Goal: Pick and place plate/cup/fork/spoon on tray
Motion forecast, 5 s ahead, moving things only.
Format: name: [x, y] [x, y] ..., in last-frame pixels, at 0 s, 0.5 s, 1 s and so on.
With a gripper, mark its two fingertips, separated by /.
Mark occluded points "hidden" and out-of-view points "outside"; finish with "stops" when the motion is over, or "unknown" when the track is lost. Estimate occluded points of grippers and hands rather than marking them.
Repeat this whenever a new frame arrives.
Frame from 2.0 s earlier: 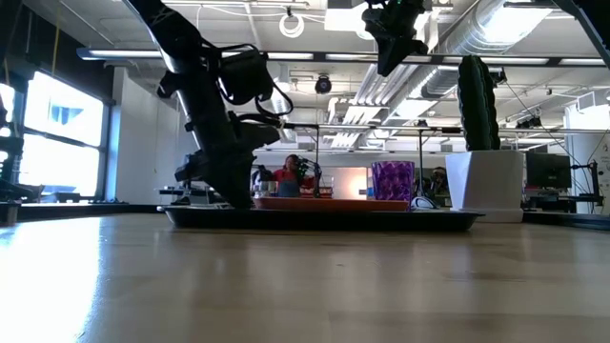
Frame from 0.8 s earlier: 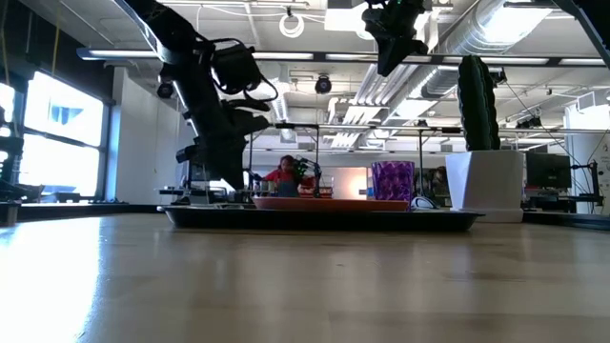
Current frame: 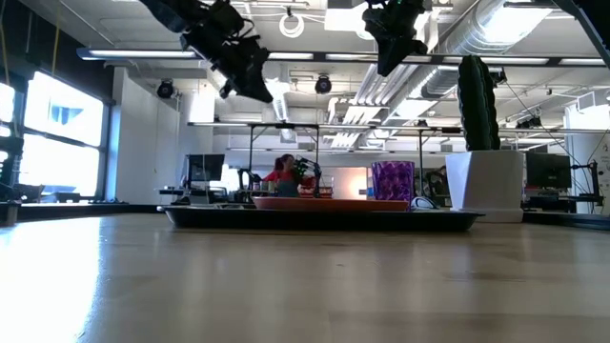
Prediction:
robot's left gripper: [272, 104]/[273, 103] [280, 72]/[283, 68] [280, 67]/[281, 64] [287, 105]/[288, 102] [294, 154]/[295, 151] [302, 181]/[304, 179] [297, 201]/[297, 199] [293, 203]/[294, 203] [291, 211]/[291, 211] [285, 214]/[286, 213] [278, 211]/[278, 211]

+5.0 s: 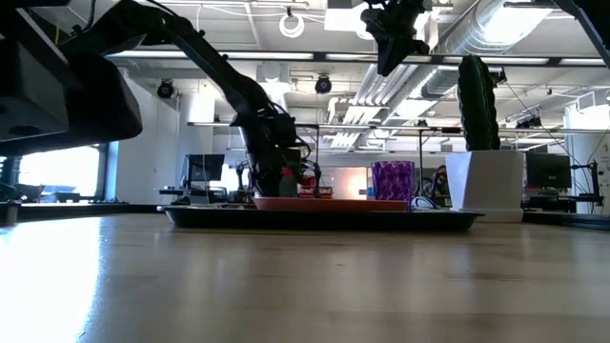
robot's left gripper: [278, 211]/[278, 211] [274, 211]/[274, 211] [271, 211]/[271, 211] [271, 211]/[271, 211] [266, 204]/[268, 203] [255, 168]/[257, 166] [261, 110]/[263, 107] [224, 57]/[226, 53] [196, 26]/[195, 20] [171, 42]/[169, 36] [174, 81]/[173, 75]
robot's right gripper: [379, 75]/[383, 77] [379, 75]/[383, 77] [379, 75]/[383, 77] [379, 75]/[383, 77] [379, 75]/[383, 77] [379, 72]/[382, 74] [367, 57]/[369, 60] [352, 43]/[354, 47] outside outside outside

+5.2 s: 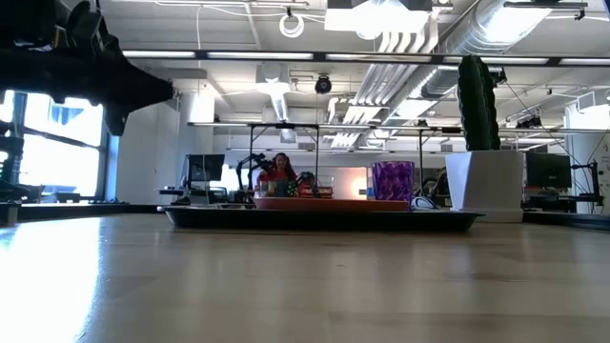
robot's left gripper: [174, 94]/[173, 88] [172, 113]/[172, 108] stops
robot's right gripper: outside outside outside outside [467, 24]/[465, 31] [471, 58]/[467, 66] [481, 83]/[477, 91] [482, 96]/[478, 104] [480, 101]/[476, 109] stops

